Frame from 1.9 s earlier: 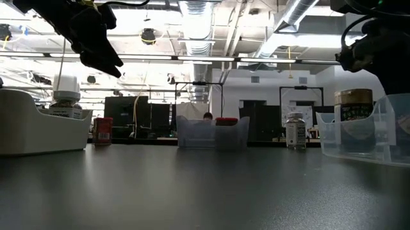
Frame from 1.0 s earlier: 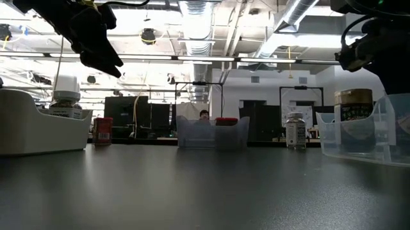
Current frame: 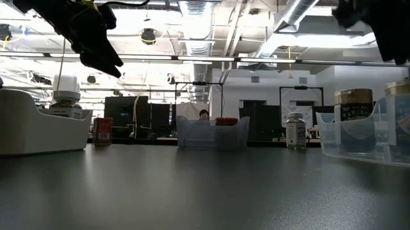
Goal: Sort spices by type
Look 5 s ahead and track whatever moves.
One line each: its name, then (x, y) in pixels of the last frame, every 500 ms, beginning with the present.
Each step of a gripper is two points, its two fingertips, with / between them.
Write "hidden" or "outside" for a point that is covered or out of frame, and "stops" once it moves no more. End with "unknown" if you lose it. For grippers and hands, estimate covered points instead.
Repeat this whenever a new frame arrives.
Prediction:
robot's left gripper: (121, 75)/(123, 66) (120, 76)/(124, 66) (135, 54)/(138, 45) (138, 67)/(136, 66) (133, 94)/(125, 93) (137, 95)/(139, 87) (153, 78)/(161, 67) (138, 39)/(153, 18) (101, 8)/outside outside outside
robot's right gripper: (390, 64)/(406, 65) (385, 43)/(407, 50) (377, 42)/outside (368, 46)/(404, 51) (361, 46)/(392, 52) (333, 41)/(356, 47) (337, 39)/(351, 49) (345, 45)/(349, 67) (344, 45)/(352, 69) stops

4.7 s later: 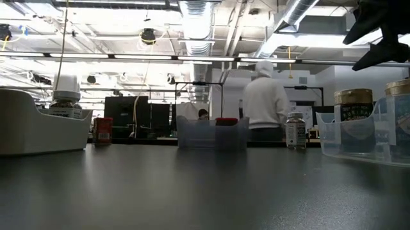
glass seasoning jar with white lid: hidden hidden hidden hidden hidden hidden hidden (54, 40) (30, 55) (26, 72) (28, 88)
robot's left gripper: outside outside outside outside outside outside outside (63, 34)/(44, 22) (43, 55)/(21, 45) (23, 83)/outside (35, 91)/(13, 86)
robot's right gripper: (343, 45)/(354, 70) (342, 45)/(354, 70) (345, 49)/(358, 73) (345, 49)/(358, 73) (345, 49)/(358, 73) (345, 49)/(358, 73) (345, 49)/(358, 73) (346, 49)/(356, 73) (345, 49)/(357, 73) (341, 51)/(357, 75) (338, 54)/(356, 76)

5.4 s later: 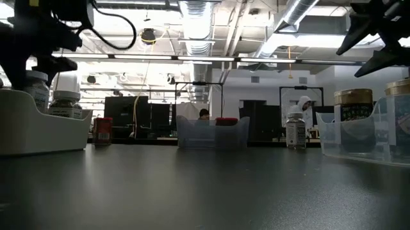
glass seasoning jar with white lid: (30, 100) (31, 111) (35, 116) stops
robot's left gripper: (37, 97)/(16, 92) (39, 107)/(19, 103) (42, 112)/(23, 108) (42, 116)/(22, 112) (44, 116)/(23, 112) (44, 116)/(24, 112) (47, 117)/(22, 112) (46, 117)/(22, 112) (48, 112)/(24, 108) (48, 91)/(26, 85) (61, 79)/(47, 75)

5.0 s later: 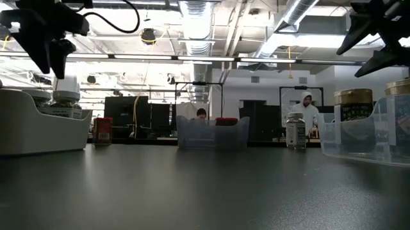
robot's left gripper: (61, 79)/(47, 75) (95, 56)/(89, 50) (138, 41)/(137, 32) (191, 36)/(194, 23) (220, 34)/(223, 14) (209, 20)/outside outside outside outside outside outside
robot's right gripper: (337, 55)/(356, 77) (337, 55)/(356, 76) (337, 55)/(355, 76) (340, 56)/(352, 74) (335, 39)/(333, 55) outside/(328, 14) outside outside outside outside outside

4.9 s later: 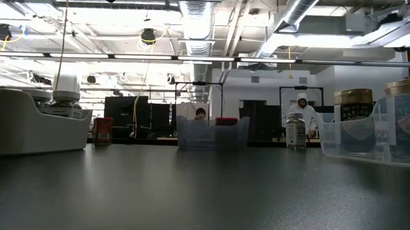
red spice tin: hidden hidden hidden hidden hidden (275, 31) (252, 58) (235, 86) (221, 95) (220, 97) (223, 99)
robot's left gripper: outside outside outside outside outside (189, 3)/outside (181, 39)/(185, 16) (155, 36)/(157, 18) (147, 46)/(147, 30) stops
robot's right gripper: outside outside outside outside outside (275, 15)/(271, 27) (251, 52)/(250, 56) (237, 78)/(236, 80) (217, 77)/(217, 80) (221, 87)/(221, 90) (226, 90)/(226, 93)

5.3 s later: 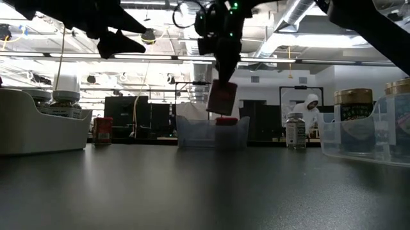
red spice tin: (222, 98) (240, 52) (277, 60) (240, 78) (224, 102) (233, 118) (238, 123) (237, 130) stops
robot's left gripper: (146, 48)/(147, 32) (146, 48)/(147, 31) (146, 48)/(147, 31) (146, 49)/(147, 31) (146, 50)/(146, 32) (145, 52)/(147, 35) (145, 53)/(147, 37) (143, 56)/(146, 41) (141, 60)/(144, 45) stops
robot's right gripper: (224, 85)/(223, 89) (244, 37)/(243, 46) (292, 50)/(290, 56) (241, 66)/(238, 72) (226, 91)/(223, 94) (234, 104)/(231, 107) (240, 113)/(236, 115) (237, 118)/(233, 119) stops

